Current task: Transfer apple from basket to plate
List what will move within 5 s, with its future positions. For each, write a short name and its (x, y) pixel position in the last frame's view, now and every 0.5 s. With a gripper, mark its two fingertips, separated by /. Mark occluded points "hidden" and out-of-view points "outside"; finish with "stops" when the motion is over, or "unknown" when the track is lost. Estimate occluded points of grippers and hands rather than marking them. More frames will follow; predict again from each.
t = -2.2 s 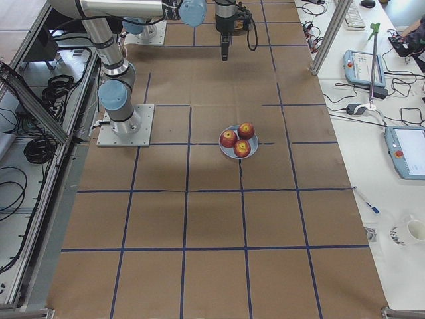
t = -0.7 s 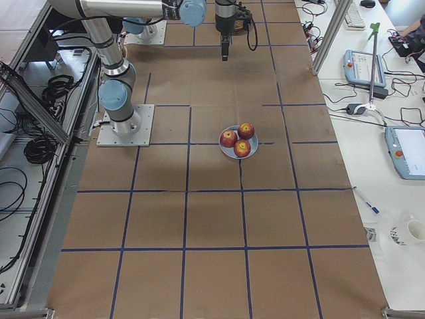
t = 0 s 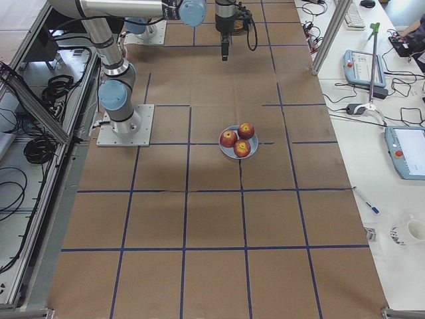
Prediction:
red-yellow apple: hidden hidden hidden hidden hidden hidden hidden hidden hidden (240, 51) (240, 65)
robot's left gripper: outside/(225, 5) outside/(229, 7) (235, 6)/(231, 13) (237, 13)/(233, 20) (233, 18)/(230, 25) (234, 21)/(231, 28) (234, 25)/(232, 29) (239, 24)/(237, 29) (243, 34)/(242, 38) (243, 54)/(242, 59) (243, 67)/(241, 72)

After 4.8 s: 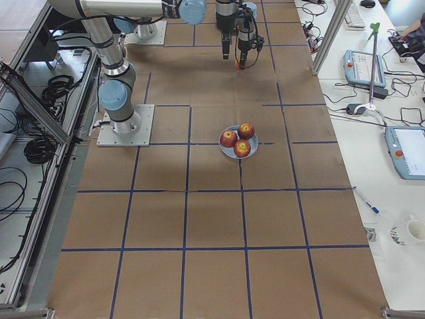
robot's left gripper: (244, 65)/(242, 70) (241, 69)/(240, 74) (240, 69)/(239, 76) (244, 48)/(242, 58) (241, 14)/(241, 23) outside/(225, 8) outside/(216, 4) stops
robot's right gripper: (226, 46)/(226, 59) (226, 46)/(226, 59) (226, 46)/(226, 59) (226, 46)/(226, 59) (226, 46)/(226, 59) (226, 46)/(226, 59) (233, 44)/(233, 57) (242, 42)/(241, 53) (245, 51)/(244, 61) (242, 62)/(241, 73) (238, 68)/(237, 78)

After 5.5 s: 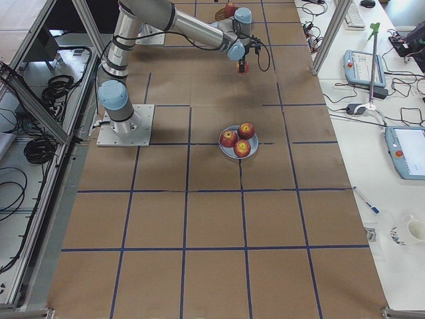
red-yellow apple: (242, 67) (242, 85) (241, 103) (238, 121) (241, 127) (244, 132) stops
robot's right gripper: (242, 67)/(242, 74) (245, 74)/(246, 81) (238, 110)/(240, 119) (235, 120)/(238, 130) (238, 130)/(240, 140) (240, 130)/(242, 140) (240, 130)/(242, 140) (240, 130)/(242, 140) (240, 130)/(242, 140) (240, 130)/(242, 140) (240, 119)/(244, 133)

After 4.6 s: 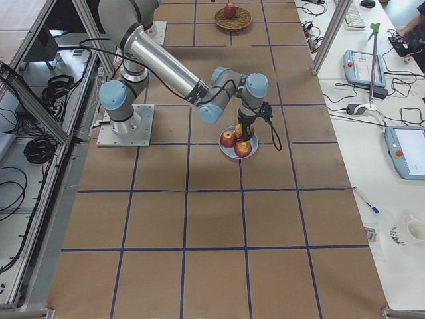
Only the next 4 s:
robot's left gripper: outside/(213, 5) outside/(213, 4) outside/(209, 7) (206, 1)/(205, 9) stops
robot's right gripper: (240, 130)/(242, 140) (240, 118)/(244, 133) (240, 116)/(244, 132) (240, 103)/(244, 118) (238, 88)/(242, 103) (238, 84)/(241, 99) (236, 73)/(238, 87) (230, 55)/(230, 69) (229, 51)/(229, 64)

